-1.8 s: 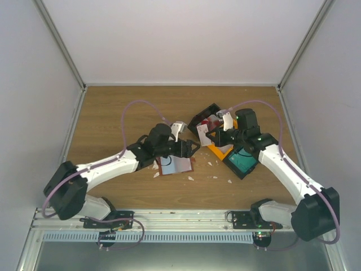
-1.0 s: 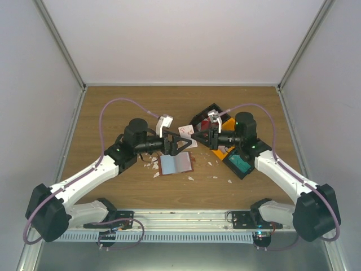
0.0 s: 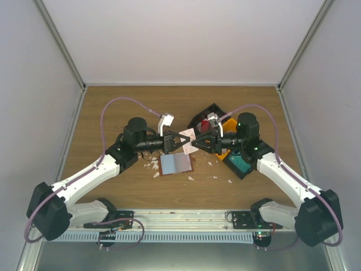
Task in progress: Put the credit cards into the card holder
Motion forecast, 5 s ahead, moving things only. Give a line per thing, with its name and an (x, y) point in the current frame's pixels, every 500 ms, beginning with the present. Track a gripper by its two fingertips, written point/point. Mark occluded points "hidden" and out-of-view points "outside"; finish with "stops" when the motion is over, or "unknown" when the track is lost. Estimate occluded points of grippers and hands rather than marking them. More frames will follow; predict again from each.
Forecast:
white patterned credit card: (189, 141) (190, 142) (188, 142) (180, 160) (180, 161) (178, 162) (174, 162) (174, 162) (173, 162) stops
robot's left gripper: (189, 138)/(189, 139) (190, 139)/(190, 139) (173, 142)/(182, 141) (156, 163)/(161, 161) (160, 166)/(163, 165) stops
robot's right gripper: (192, 144)/(192, 141) (192, 148)/(192, 148) (190, 147)/(190, 147) (181, 167)/(181, 167) (181, 166)/(181, 166) (179, 166)/(179, 166) (175, 168)/(175, 168) (174, 168)/(174, 168) (170, 166)/(174, 167) (176, 162)/(183, 162) (173, 161)/(178, 160)

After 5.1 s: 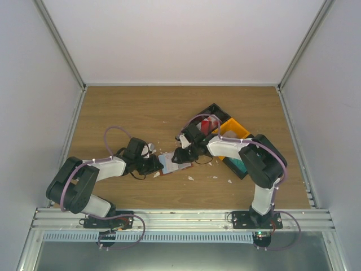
black and yellow three-bin tray: (225, 141) (225, 141) (225, 141) (225, 141) (225, 141) (225, 140) (221, 135) (219, 133) stops
teal credit card: (243, 161) (243, 161) (243, 161) (243, 161) (243, 161) (243, 161) (238, 156) (234, 153) stops
robot's left gripper: (161, 168)/(163, 167) (161, 167)/(163, 167) (160, 167)/(164, 165) (148, 154)/(162, 151) (149, 148)/(164, 147) (156, 149)/(170, 149) (156, 149)/(169, 149) (158, 148)/(171, 149) (159, 149)/(171, 149) stops
robot's right gripper: (172, 161)/(177, 161) (170, 163)/(174, 162) (171, 158)/(177, 157) (195, 133)/(206, 132) (228, 138)/(239, 138) (237, 157)/(246, 158) (231, 149)/(240, 150) (227, 149)/(237, 150) (227, 151)/(232, 152) (224, 149)/(229, 149) (226, 152)/(232, 152)

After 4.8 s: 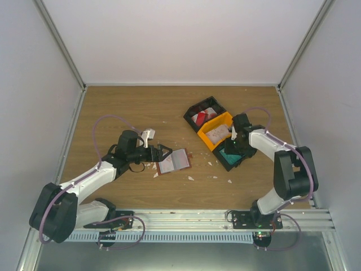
teal credit card: (233, 154) (230, 156) (230, 156) (228, 157) (226, 158) (226, 156) (226, 156) (226, 157) (225, 158) stops
robot's left gripper: (159, 151)/(172, 151) (160, 152)/(172, 152) (168, 158)/(179, 157) (197, 163)/(205, 162) (212, 170)/(217, 169) (215, 169)/(219, 168) (215, 168)/(219, 168) (210, 166)/(214, 166) (207, 166)/(211, 165) stops
robot's right gripper: (225, 152)/(233, 152) (225, 153)/(228, 153) (223, 153)/(227, 153) (226, 154)/(228, 154) (223, 155)/(225, 156) (220, 153)/(221, 153) (214, 156)/(218, 157) (213, 159)/(218, 160) (209, 161)/(215, 160) (210, 160)/(215, 160) (216, 157)/(216, 157)

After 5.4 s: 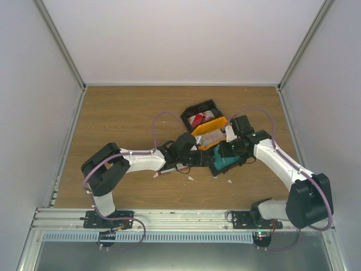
teal credit card: (221, 155) (218, 139) (214, 136) (212, 143) (211, 142) stops
robot's left gripper: (205, 160)/(214, 160) (208, 154)/(218, 153) (210, 147)/(217, 148) (209, 136)/(211, 137) stops
robot's right gripper: (219, 152)/(220, 152) (221, 136)/(221, 136) (217, 133)/(217, 133) (215, 139)/(215, 139) (215, 138)/(215, 138) (218, 136)/(219, 135) (218, 136)/(219, 136) (218, 137)/(221, 135) (218, 136)/(221, 135) (218, 137)/(220, 136) (218, 138)/(219, 137)

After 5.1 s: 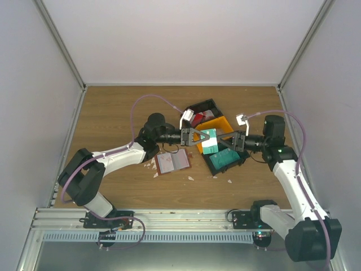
teal credit card: (209, 141) (208, 142) (210, 134) (208, 137) (203, 142) (194, 144) (188, 148) (185, 147) (183, 144) (184, 141) (181, 138)
teal credit card: hidden hidden hidden hidden (235, 129) (227, 148) (222, 158) stops
robot's left gripper: (209, 138)/(209, 138) (208, 138)/(208, 138) (210, 131)/(210, 131) (211, 130)/(212, 129) (203, 138)/(203, 138) (191, 142)/(192, 142) (187, 143)/(188, 143) (182, 146)/(182, 146) (182, 141)/(183, 141) (183, 138)/(183, 137) (178, 137)/(179, 136)
robot's right gripper: (217, 138)/(218, 138) (214, 142)/(214, 142) (211, 139)/(211, 139) (223, 130)/(224, 131) (234, 132)/(234, 132) (220, 156)/(221, 156) (217, 159)/(223, 159) (203, 146)/(212, 146) (187, 143)/(190, 141) (186, 143)/(186, 143) (184, 140)/(184, 140)

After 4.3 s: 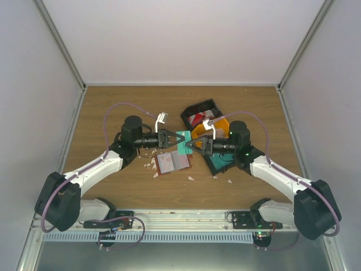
teal credit card: (184, 142) (182, 139) (177, 140) (169, 151) (167, 160) (169, 160) (170, 159) (171, 161) (172, 160) (174, 158) (176, 158)
robot's left gripper: (184, 138)/(184, 138) (179, 135)/(180, 135) (177, 139)/(177, 139) (163, 157)/(164, 157) (165, 161)/(166, 160) (169, 161)/(169, 161) (169, 158)/(169, 158) (169, 160)/(169, 160) (170, 160)/(170, 160) (173, 159)/(173, 158) (176, 158)/(178, 156)
robot's right gripper: (186, 144)/(187, 144) (184, 140)/(185, 140) (183, 140)/(184, 140) (178, 150)/(186, 148) (183, 162)/(193, 159) (185, 163)/(192, 161) stops

